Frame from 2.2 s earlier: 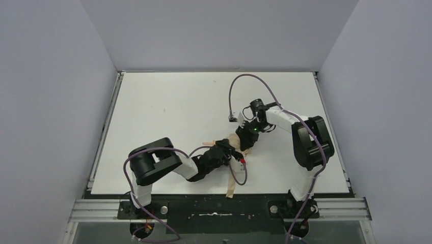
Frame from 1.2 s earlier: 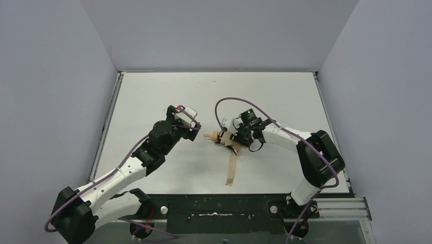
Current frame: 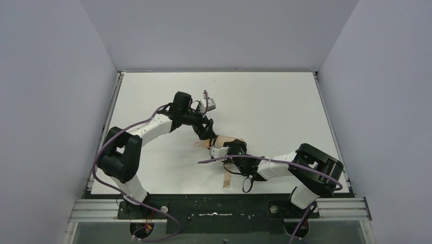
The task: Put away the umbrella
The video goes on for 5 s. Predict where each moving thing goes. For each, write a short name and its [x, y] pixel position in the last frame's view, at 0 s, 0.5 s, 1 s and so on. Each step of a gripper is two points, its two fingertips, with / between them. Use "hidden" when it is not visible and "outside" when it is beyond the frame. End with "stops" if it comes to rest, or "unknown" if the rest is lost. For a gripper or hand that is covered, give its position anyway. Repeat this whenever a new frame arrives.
beige and black folded umbrella: [225, 144] [225, 144] [225, 144] [225, 144] [226, 145] [227, 148] [229, 147] stops
robot's left gripper: [210, 123]/[217, 136] [219, 134]/[222, 147] [221, 142]/[223, 149] [222, 145]/[223, 149] [221, 144]/[222, 149] [223, 145]/[224, 151] [225, 144]/[226, 150] [226, 143]/[227, 149] [228, 143]/[228, 148] [228, 143]/[228, 148] [226, 140]/[226, 149]
robot's right gripper: [235, 147]/[236, 140] [235, 147]/[236, 141] [234, 147]/[236, 141] [235, 149]/[236, 140] [237, 157]/[243, 139] [250, 127]/[270, 113] [257, 114]/[277, 110] [243, 131]/[253, 121] [240, 147]/[243, 137] [241, 150]/[243, 142] [240, 150]/[242, 146]

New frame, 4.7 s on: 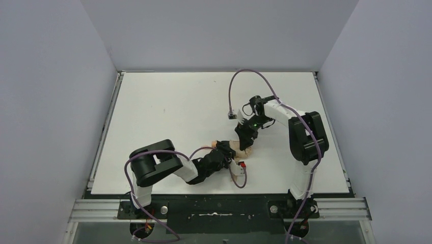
beige and black folded umbrella: [232, 148] [230, 148] [230, 150] [227, 150] [224, 152] [223, 152] [223, 152] [224, 153] [225, 153] [226, 151] [228, 149]
robot's left gripper: [228, 143]/[228, 148] [223, 139]/[224, 150] [207, 132]/[215, 143] [183, 112]/[194, 121] [206, 118]/[214, 131] [219, 141]/[222, 154] [219, 151]/[221, 159] [220, 152]/[221, 158] [221, 151]/[221, 157] [221, 148]/[222, 155] [223, 144]/[224, 151]
robot's right gripper: [241, 149]/[242, 143] [239, 150]/[242, 145] [239, 150]/[241, 144] [235, 152]/[238, 145] [233, 157]/[234, 151] [233, 158]/[234, 152] [233, 158]/[235, 152] [234, 158]/[235, 152] [235, 162]/[241, 148] [254, 134]/[270, 125] [254, 128]/[268, 124]

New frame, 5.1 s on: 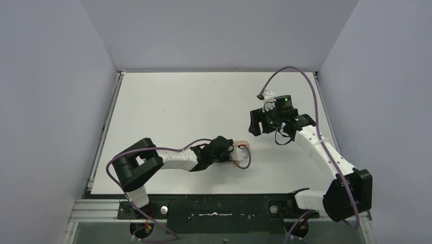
robot's left gripper: [223, 144]/[225, 151] [224, 144]/[225, 151] [224, 144]/[225, 151] [224, 144]/[225, 152] [224, 145]/[225, 152] [221, 146]/[223, 155] [209, 130]/[218, 143] [197, 112]/[205, 116] [216, 130]/[221, 134] [221, 143]/[226, 148] [221, 149]/[225, 154]
robot's right gripper: [250, 130]/[263, 125] [238, 142]/[245, 132] [238, 147]/[242, 135] [237, 150]/[238, 138] [238, 148]/[238, 144] stops

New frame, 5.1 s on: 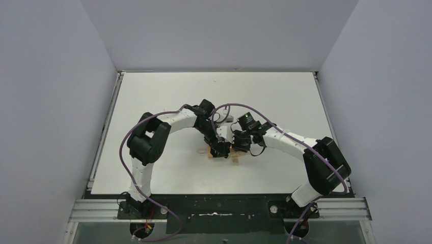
robot's right gripper: [236, 149]/[236, 144] [237, 148]/[237, 143] [239, 149]/[239, 140] [239, 138]/[247, 124] [253, 149]/[264, 153] [251, 148]/[256, 157] [241, 148]/[245, 156] [238, 148]/[240, 154] [240, 147]/[242, 152] [241, 147]/[242, 151] [241, 144]/[242, 149]

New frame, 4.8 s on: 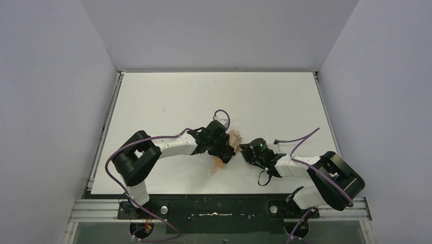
robot's right gripper: [241, 145]/[242, 149] [242, 144]/[242, 148] [242, 144]/[242, 146] [245, 145]/[246, 146] [249, 148]/[250, 149] [246, 144]/[246, 145] [241, 139]/[242, 140] [238, 137]/[238, 138] [234, 135]/[235, 136] [232, 128]/[233, 132] [231, 130]/[232, 134]

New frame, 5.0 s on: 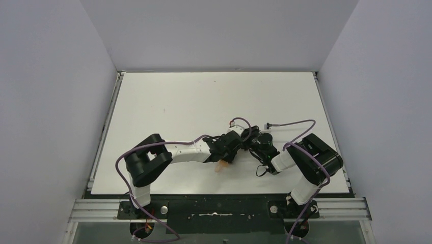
beige and black folded umbrella: [234, 150] [234, 150] [237, 156] [236, 158] [232, 158] [232, 158] [232, 158] [232, 160] [228, 159] stops
robot's left gripper: [226, 155]/[232, 158] [227, 155]/[232, 158] [231, 160]/[236, 163] [229, 161]/[232, 166] [217, 150]/[224, 159] [201, 151]/[205, 153] [199, 157]/[200, 157] [214, 158]/[215, 158] [212, 155]/[213, 155] [193, 143]/[198, 143] [153, 135]/[175, 136]
robot's right gripper: [231, 130]/[232, 134] [231, 132]/[232, 136] [243, 134]/[247, 140] [263, 133]/[269, 139] [266, 144]/[275, 149] [268, 149]/[271, 150] [262, 161]/[263, 161] [253, 159]/[254, 159] [252, 161]/[253, 161] [253, 152]/[258, 152] [263, 125]/[277, 125]

